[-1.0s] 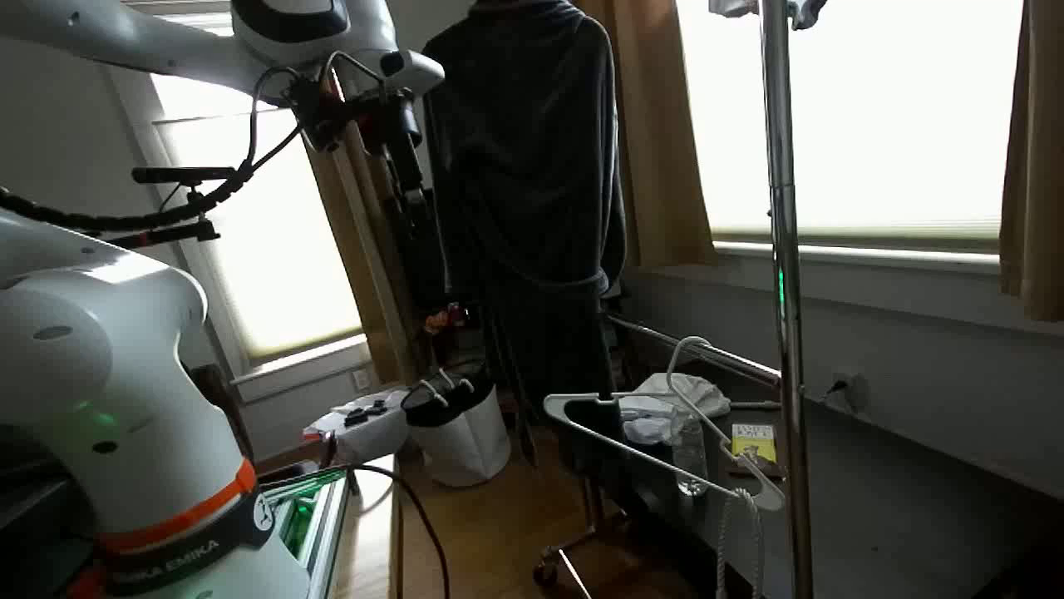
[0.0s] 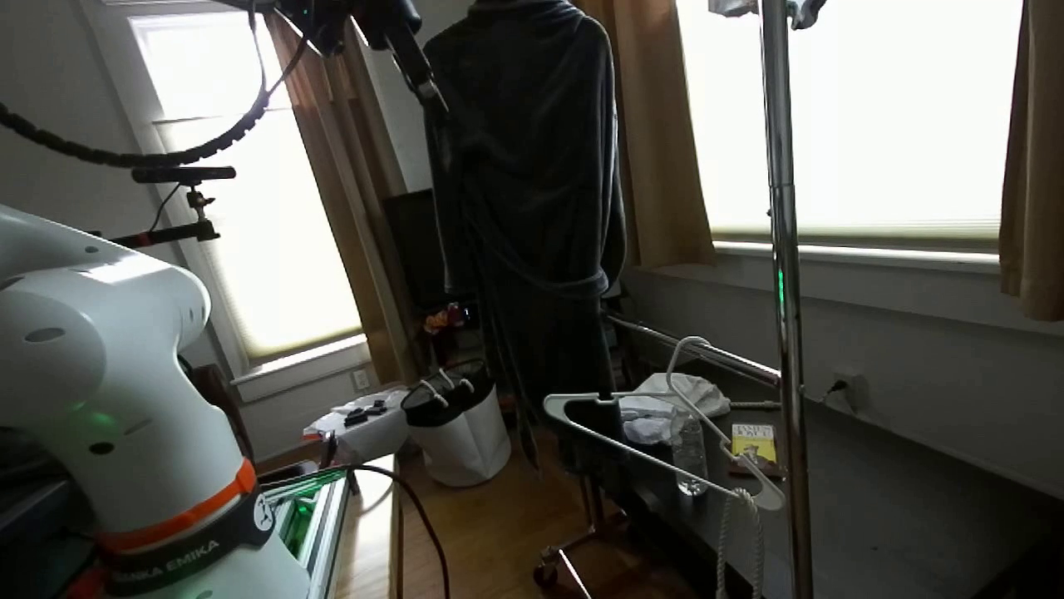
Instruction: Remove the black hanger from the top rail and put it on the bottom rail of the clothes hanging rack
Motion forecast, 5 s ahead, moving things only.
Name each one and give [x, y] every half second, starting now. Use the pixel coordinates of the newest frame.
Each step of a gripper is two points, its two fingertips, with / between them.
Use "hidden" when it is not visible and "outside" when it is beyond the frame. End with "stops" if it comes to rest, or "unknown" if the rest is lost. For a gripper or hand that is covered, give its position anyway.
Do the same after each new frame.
gripper: [444, 116]/[446, 128] outside outside outside outside outside outside outside outside outside outside

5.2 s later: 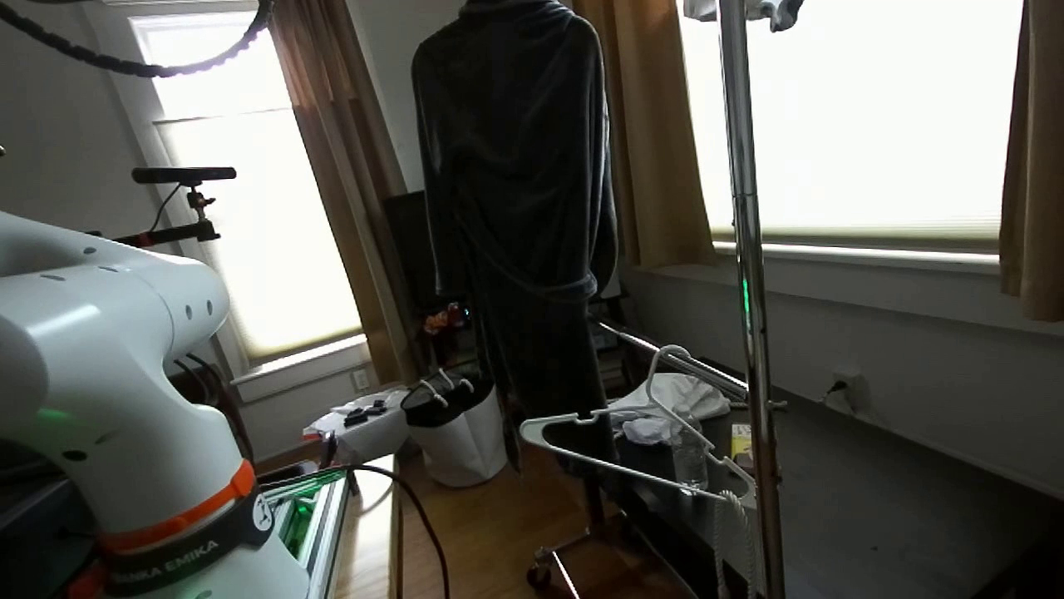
black hanger: hidden hidden hidden [494, 244] [513, 274] [532, 304] [556, 317] [580, 330] [601, 344] [653, 360] [675, 395]
gripper: outside outside [414, 132]/[415, 132] [427, 198]/[427, 198] [441, 214]/[441, 214] [474, 249]/[475, 248] [500, 274]/[500, 273] [527, 275]/[528, 273] [543, 299]/[544, 298] [541, 318]/[542, 314] [533, 286]/[535, 274]

